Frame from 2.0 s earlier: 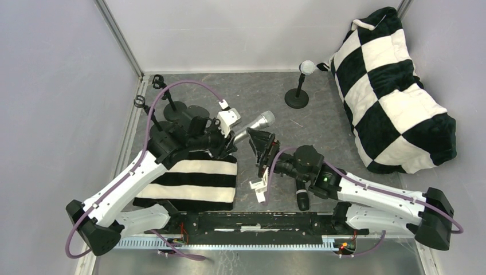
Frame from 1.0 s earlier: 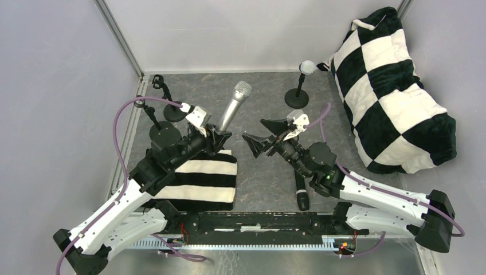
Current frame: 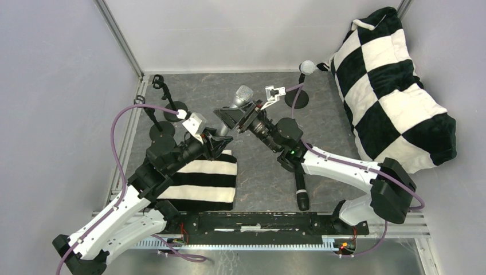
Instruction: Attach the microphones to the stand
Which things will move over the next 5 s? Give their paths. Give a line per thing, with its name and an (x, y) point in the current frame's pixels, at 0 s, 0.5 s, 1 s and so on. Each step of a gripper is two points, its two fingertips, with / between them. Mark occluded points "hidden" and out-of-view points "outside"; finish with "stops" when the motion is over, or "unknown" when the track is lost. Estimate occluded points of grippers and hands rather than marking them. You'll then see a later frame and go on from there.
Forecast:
silver microphone: (233, 112) (233, 111) (247, 117) (288, 125) (301, 134) (297, 136) (293, 138) (293, 138) (303, 140) (309, 145) (310, 147)
black microphone stand: (154, 122) (154, 122) (154, 122) (154, 122) (154, 122) (154, 122) (154, 122) (161, 123) (207, 125) (245, 133) (256, 138)
robot's left gripper: (226, 131)/(232, 137) (227, 130)/(233, 135) (217, 124)/(235, 136) (189, 122)/(212, 119) (172, 128)/(192, 120) (147, 139)/(163, 126) (144, 129)/(158, 118) (152, 120)/(155, 117) (197, 115)/(201, 114) (251, 129)/(255, 130) (253, 127)/(268, 133)
robot's right gripper: (216, 109)/(223, 107) (212, 106)/(217, 104) (222, 105)/(227, 103) (274, 115)/(283, 113) (286, 126)/(295, 123) (282, 130)/(291, 126) (280, 134)/(289, 130) (280, 133)/(288, 129) (288, 132)/(297, 128) (296, 135)/(306, 131) (295, 139)/(304, 134)

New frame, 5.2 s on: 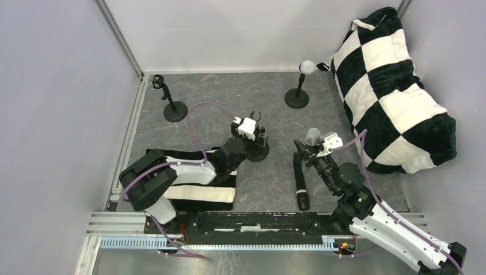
robot's left gripper: (249, 129)/(267, 136) (238, 126)/(253, 137) (257, 129)/(265, 143) (263, 126)/(266, 130) (258, 127)/(263, 129) (244, 123)/(265, 128) (242, 126)/(259, 132) (245, 117)/(260, 123) (251, 113)/(261, 115) (251, 111)/(260, 113) (246, 109)/(260, 114)

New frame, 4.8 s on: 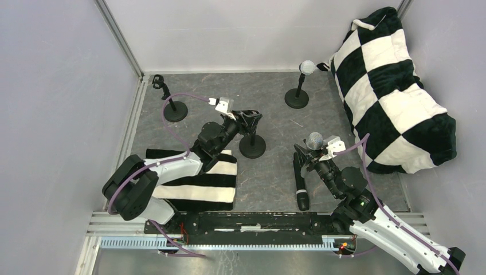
silver microphone: (310, 151) (308, 151) (307, 152) (306, 152) (304, 149) (299, 141) (295, 135) (283, 124) (267, 115) (258, 114) (255, 113)
robot's left gripper: (250, 110)/(260, 113) (244, 112)/(261, 119) (251, 121)/(266, 128) (254, 120)/(265, 125) (256, 122)/(262, 124) (252, 121)/(256, 123) (252, 123)/(256, 126) (257, 125)/(261, 128) (259, 126)/(262, 129) stops
robot's right gripper: (294, 144)/(302, 140) (293, 145)/(301, 140) (293, 147)/(301, 142) (292, 147)/(300, 142) (292, 141)/(300, 136) (281, 132)/(289, 126) (276, 123)/(284, 117) (261, 109)/(269, 101) (241, 102)/(248, 92) (232, 105)/(238, 95) (233, 103)/(240, 94)

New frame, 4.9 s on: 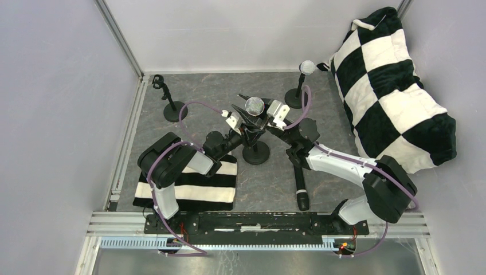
silver microphone: (254, 113) (256, 113) (257, 110) (255, 103) (255, 96) (256, 92) (257, 93) (257, 93) (269, 111) (279, 128) (282, 133)
black microphone stand: (253, 141) (254, 141) (255, 141) (256, 141) (257, 141) (259, 141) (260, 141) (260, 141) (264, 143) (266, 146) (265, 147)
robot's left gripper: (262, 127)/(265, 130) (263, 126)/(266, 129) (265, 126)/(269, 130) (265, 126)/(269, 130) (267, 128)/(270, 131) (270, 131)/(273, 135) (269, 131)/(273, 135) (269, 131)/(273, 135) (273, 132)/(277, 136) (275, 134)/(279, 138) (271, 136)/(281, 144)
robot's right gripper: (233, 103)/(240, 94) (236, 107)/(242, 98) (240, 101)/(247, 92) (241, 97)/(247, 89) (240, 95)/(247, 87) (243, 95)/(250, 90) (243, 98)/(250, 93) (243, 100)/(250, 95) (254, 109)/(260, 102) (266, 128)/(272, 120) (267, 131)/(274, 123)

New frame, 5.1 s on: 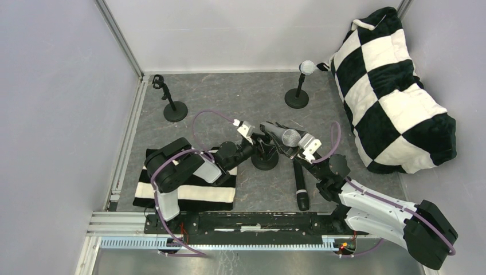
silver microphone: (282, 133) (283, 133) (283, 132) (278, 123) (276, 117) (277, 119) (279, 117) (279, 122) stops
robot's left gripper: (270, 136)/(280, 144) (271, 130)/(278, 135) (274, 132)/(278, 135) (272, 128)/(277, 131) (270, 125)/(275, 128) (271, 126)/(275, 128) (270, 125)/(275, 128) (269, 125)/(274, 128) (266, 124)/(272, 127) (261, 126)/(272, 132) (264, 126)/(275, 132)
robot's right gripper: (267, 131)/(275, 123) (268, 131)/(275, 123) (270, 132)/(277, 125) (264, 121)/(272, 114) (262, 116)/(270, 109) (263, 116)/(270, 109) (267, 140)/(281, 125) (278, 123)/(296, 109) (274, 129)/(291, 117) (274, 125)/(289, 115) (277, 124)/(288, 117)

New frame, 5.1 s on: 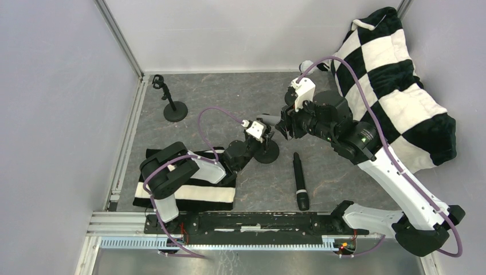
silver microphone: (279, 121) (277, 117) (275, 113) (273, 108) (270, 105) (267, 104) (265, 106) (264, 106) (268, 110) (275, 116) (282, 122)
robot's left gripper: (267, 127)/(274, 131) (269, 128)/(274, 131) (269, 125)/(274, 128) (270, 126)/(275, 129) (270, 127)/(275, 130) (270, 127)/(275, 130) (270, 127)/(275, 130) (270, 127)/(275, 130) (273, 128)/(278, 132) (278, 132)/(283, 135) (279, 132)/(284, 136)
robot's right gripper: (277, 124)/(288, 117) (277, 123)/(289, 116) (275, 119)/(286, 111) (272, 113)/(284, 105) (267, 108)/(279, 100) (263, 109)/(274, 102) (261, 112)/(272, 105) (260, 113)/(271, 106) (264, 113)/(275, 106) (271, 118)/(282, 112) (278, 127)/(289, 121)

